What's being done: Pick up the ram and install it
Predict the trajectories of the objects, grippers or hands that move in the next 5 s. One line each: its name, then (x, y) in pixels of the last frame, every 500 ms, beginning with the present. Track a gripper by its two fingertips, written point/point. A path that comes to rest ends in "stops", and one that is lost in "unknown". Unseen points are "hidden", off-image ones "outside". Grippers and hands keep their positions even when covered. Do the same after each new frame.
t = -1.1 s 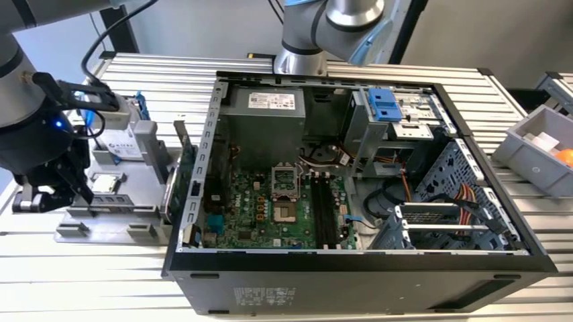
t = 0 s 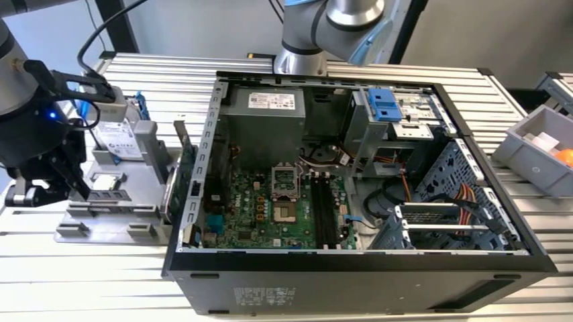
RAM stick: (79, 196) (77, 194) (76, 192) (75, 191) (73, 189) (72, 188) (70, 186) (69, 183) (67, 181) (65, 179) (63, 177)
gripper: (81, 195)/(81, 195) (79, 192)/(79, 193) (78, 191)/(78, 191) (77, 190)/(77, 190) (75, 188)/(75, 188) (74, 186)/(74, 186) (73, 185)/(73, 185) (71, 183)/(71, 183) (70, 181)/(70, 181) (68, 178)/(68, 178) (66, 176)/(66, 176)

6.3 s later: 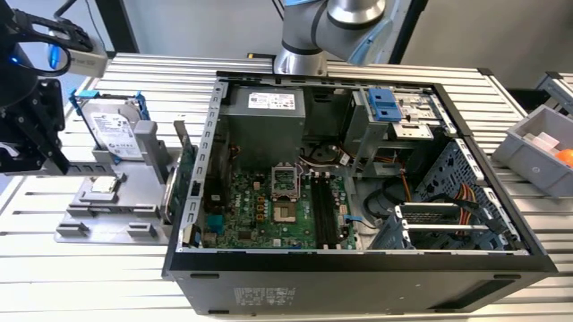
RAM stick: (56, 170) (55, 167) (53, 165) (51, 163) (49, 161) (47, 159) (45, 156) (43, 154) (42, 152) stops
gripper: (60, 168)/(60, 168) (58, 166)/(58, 166) (56, 163)/(56, 163) (55, 161)/(55, 161) (53, 159)/(53, 159) (51, 157)/(51, 157) (50, 155)/(50, 155) (48, 153)/(48, 153) (46, 151)/(46, 151) (45, 149)/(45, 149) (43, 146)/(43, 146)

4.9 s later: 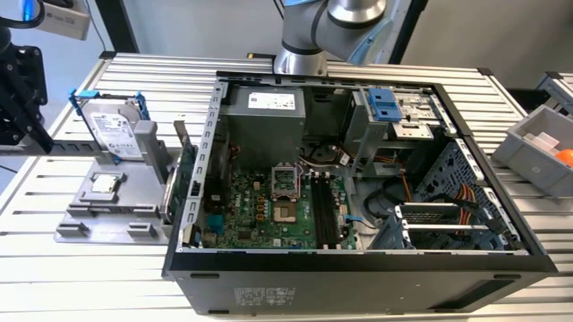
RAM stick: (40, 148) (42, 148) (43, 148) (45, 148) (47, 148) (52, 148) (57, 148) (61, 148) (63, 148) stops
gripper: (43, 147)/(43, 147) (43, 146)/(43, 146) (42, 145)/(42, 145) (45, 145)/(45, 145) (49, 146)/(49, 146) (54, 146)/(54, 146) (59, 146)/(59, 146) (64, 146)/(64, 146) (68, 146)/(68, 146) stops

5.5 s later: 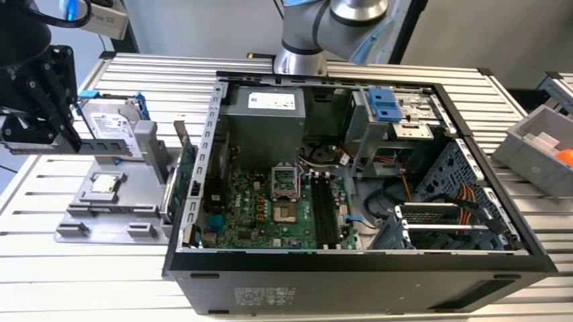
RAM stick: (70, 148) (71, 147) (72, 146) (74, 146) (79, 146) (84, 146) (90, 146) (96, 146) (102, 146) (107, 146) (113, 146)
gripper: (72, 146)/(72, 146) (71, 144)/(71, 144) (72, 144)/(72, 144) (76, 144)/(76, 144) (81, 144)/(81, 144) (87, 145)/(87, 145) (93, 145)/(93, 145) (99, 145)/(99, 145) (105, 145)/(105, 145) (111, 145)/(111, 145) (117, 145)/(117, 145)

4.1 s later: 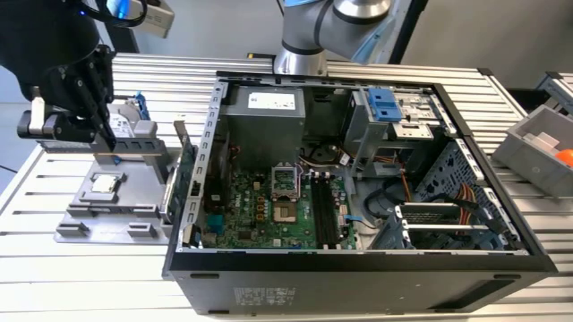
RAM stick: (103, 146) (109, 146) (114, 146) (119, 146) (124, 146) (130, 146) (135, 146) (141, 147) (146, 147) (152, 147) (157, 147)
gripper: (106, 145)/(106, 145) (112, 145)/(112, 145) (118, 145)/(118, 145) (123, 145)/(123, 145) (129, 145)/(129, 145) (134, 145)/(134, 145) (139, 145)/(139, 145) (145, 146)/(145, 146) (150, 146)/(150, 146) (157, 146)/(157, 146) (163, 146)/(163, 146)

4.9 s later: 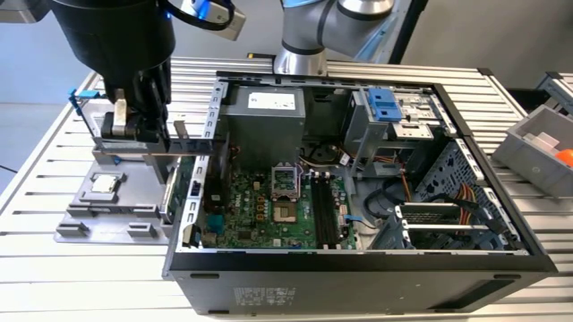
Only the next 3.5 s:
RAM stick: (156, 147) (162, 147) (169, 147) (176, 147) (182, 147) (188, 147) (194, 147) (201, 147)
gripper: (162, 146)/(162, 146) (169, 146)/(169, 146) (175, 146)/(175, 146) (182, 146)/(182, 146) (188, 146)/(188, 146) (193, 146)/(193, 146) (199, 146)/(199, 146) (204, 147)/(204, 147)

